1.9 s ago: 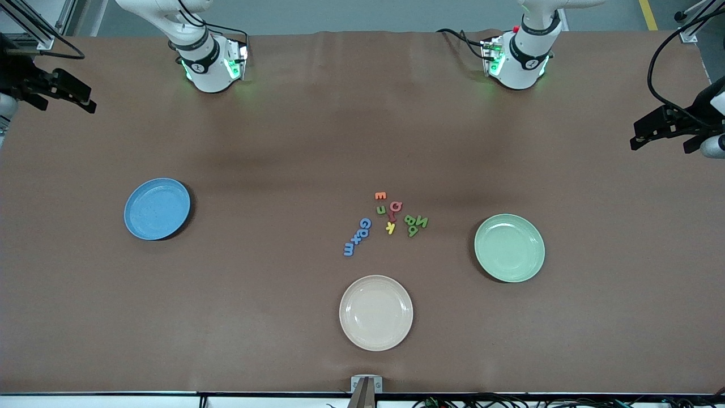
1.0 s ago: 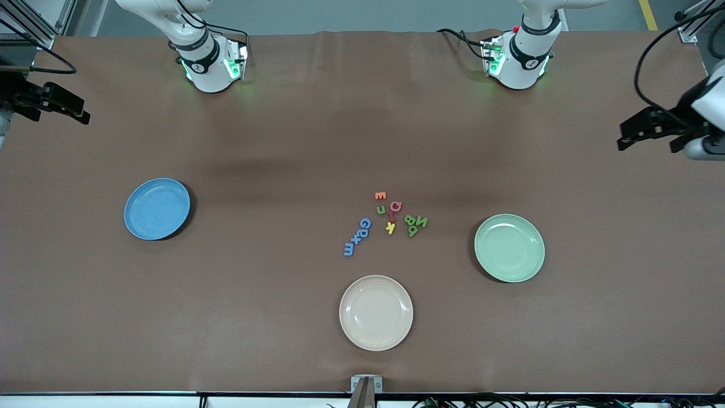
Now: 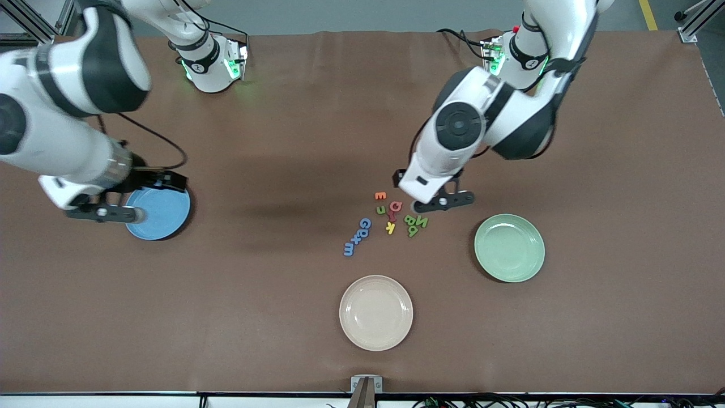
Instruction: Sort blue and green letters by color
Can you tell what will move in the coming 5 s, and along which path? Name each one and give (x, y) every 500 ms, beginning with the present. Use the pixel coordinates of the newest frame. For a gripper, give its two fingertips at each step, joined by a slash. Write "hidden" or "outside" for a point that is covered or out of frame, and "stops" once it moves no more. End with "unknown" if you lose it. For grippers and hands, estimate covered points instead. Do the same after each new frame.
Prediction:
robot's left gripper: (405, 186)/(439, 179) (372, 206)/(402, 198) (363, 209)/(388, 203) (369, 210)/(388, 206) (371, 211)/(389, 206) (373, 211)/(388, 207) (372, 213)/(387, 209) (374, 213)/(383, 211) (374, 218)/(381, 216) (409, 229)/(417, 227) (464, 237)/(472, 234)
robot's right gripper: (145, 186)/(184, 189) (251, 226)/(282, 227) (304, 249)/(323, 250) (326, 256)/(344, 257) (334, 254)/(351, 256) (337, 253)/(353, 255) (338, 254)/(352, 256) (335, 255)/(344, 256) (266, 260)/(276, 259) (184, 239)/(193, 235) (150, 212)/(158, 209)

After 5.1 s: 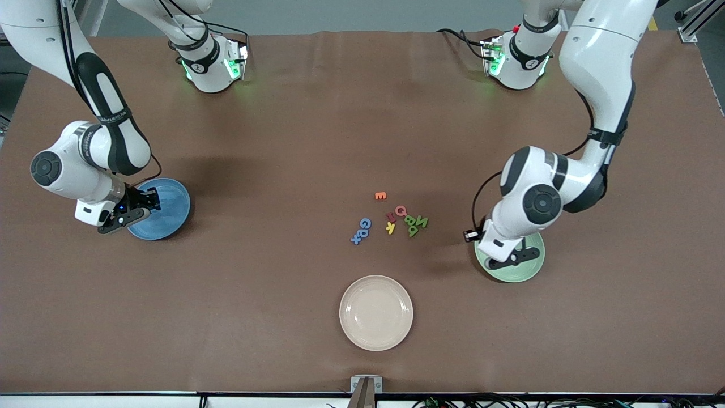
robot's left gripper: (474, 238)/(483, 235) (499, 239)/(507, 238) (494, 234)/(503, 232) (481, 237)/(507, 232) (439, 225)/(467, 220) (420, 219)/(448, 217) (417, 221)/(443, 224) (414, 215)/(439, 221) (414, 216)/(438, 221) (418, 223)/(436, 227) (422, 225)/(433, 228)
robot's right gripper: (149, 211)/(157, 207) (139, 210)/(163, 200) (162, 209)/(189, 213) (188, 212)/(213, 226) (266, 215)/(291, 232) (321, 233)/(346, 249) (335, 235)/(357, 250) (340, 236)/(357, 248) (344, 236)/(358, 246) (349, 234)/(362, 243) (351, 237)/(357, 242)

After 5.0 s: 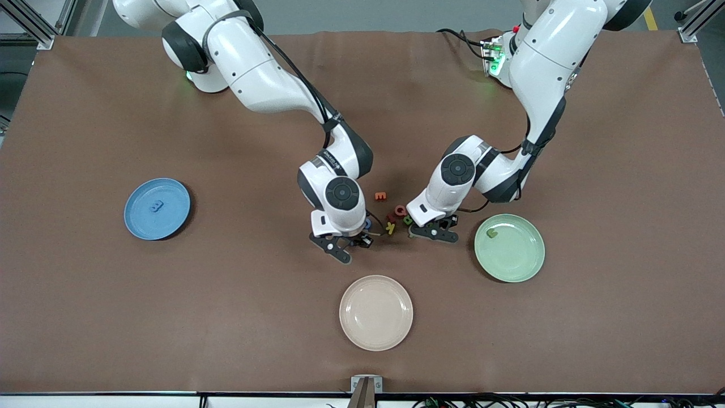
robot's left gripper: (422, 225)/(433, 228) (428, 230)/(438, 231) (457, 233)/(468, 234) (505, 240)/(517, 241) (507, 234)/(518, 235) (496, 233)/(526, 235) (456, 232)/(486, 227) (419, 233)/(442, 215) (396, 225)/(417, 206) stops
robot's right gripper: (349, 238)/(356, 242) (291, 245)/(299, 248) (227, 228)/(236, 229) (185, 210)/(193, 209) (156, 210)/(169, 207) (164, 211)/(193, 207) (235, 214)/(266, 216) (303, 229)/(333, 234) (331, 241)/(359, 245) (343, 238)/(368, 241) (348, 234)/(372, 237)

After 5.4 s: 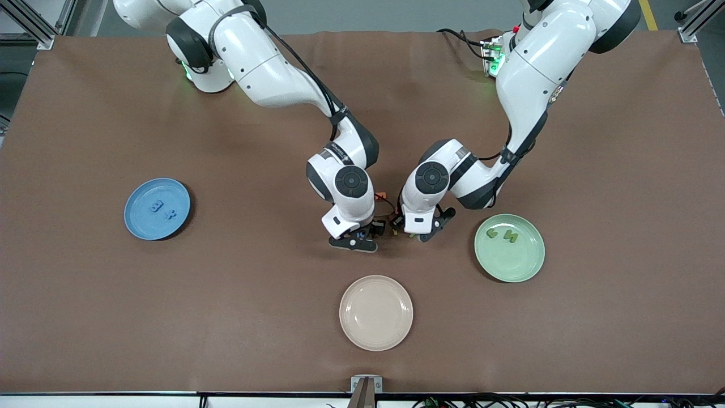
robot's left gripper: (399, 224)/(413, 210) (402, 223)/(411, 214) (410, 228)/(417, 221) (431, 232)/(440, 225) (475, 236)/(484, 231) (514, 243)/(524, 239) (518, 249)/(528, 245) (507, 253)/(530, 242) (456, 246)/(483, 235) (425, 243)/(454, 238) (407, 240)/(435, 238)
robot's right gripper: (350, 232)/(372, 235) (354, 234)/(366, 236) (330, 242)/(342, 243) (257, 245)/(269, 243) (197, 219)/(208, 214) (174, 201)/(184, 196) (163, 200)/(186, 189) (211, 201)/(240, 194) (295, 203)/(326, 202) (336, 219)/(365, 223) (348, 220)/(375, 226)

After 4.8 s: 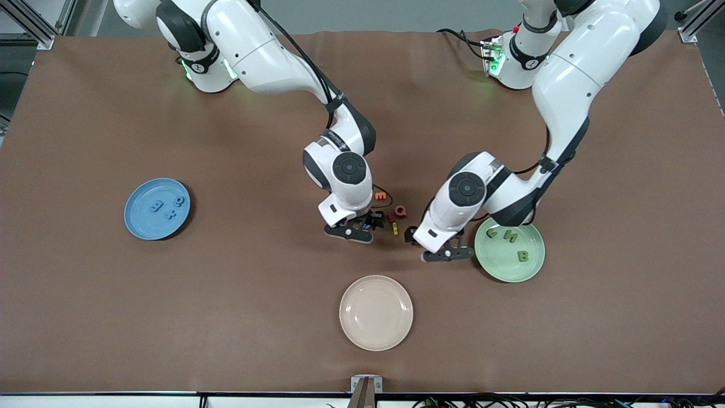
round blue letter: (365, 223) hidden hidden hidden hidden hidden hidden hidden hidden (170, 196) (170, 196)
robot's left gripper: (415, 242)/(444, 240) (403, 237)/(428, 237) (412, 241)/(433, 241) (409, 239)/(428, 239) (410, 239)/(427, 240) (411, 241)/(426, 241) (413, 245)/(425, 245) (436, 252)/(448, 253) (479, 255)/(492, 256) (491, 253)/(504, 255) (498, 254)/(511, 257)
robot's right gripper: (344, 222)/(372, 227) (355, 221)/(372, 225) (357, 222)/(369, 225) (346, 224)/(357, 227) (275, 223)/(287, 223) (207, 198)/(218, 196) (163, 194)/(174, 190) (147, 193)/(167, 185) (134, 195)/(164, 185) (78, 176)/(117, 172) (36, 164)/(82, 162)

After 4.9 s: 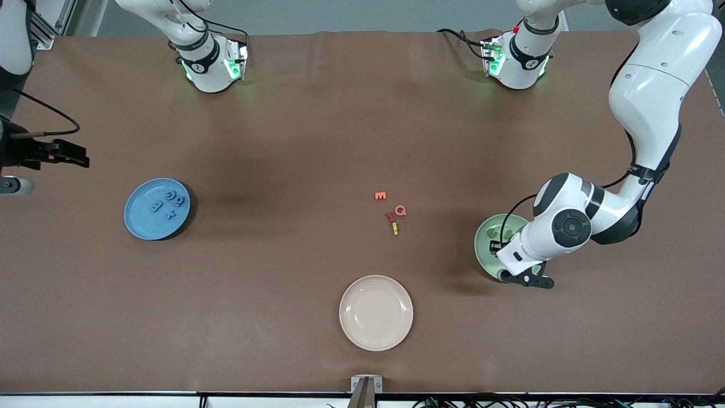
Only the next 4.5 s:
robot's left gripper: (498, 254)/(511, 256) (494, 253)/(521, 258) (503, 253)/(535, 257) (515, 247)/(547, 250) (529, 224)/(560, 231) (568, 205)/(603, 209) (617, 179)/(659, 180) (647, 167)/(694, 167) (645, 157)/(696, 158) (640, 159)/(690, 158)
robot's right gripper: (43, 166)/(87, 163) (22, 167)/(71, 165) (25, 160)/(73, 158) (32, 146)/(77, 146) (18, 120)/(63, 122) (17, 112)/(65, 111) (21, 116)/(69, 114) (27, 115)/(74, 112) (18, 115)/(65, 113) (18, 116)/(65, 114)

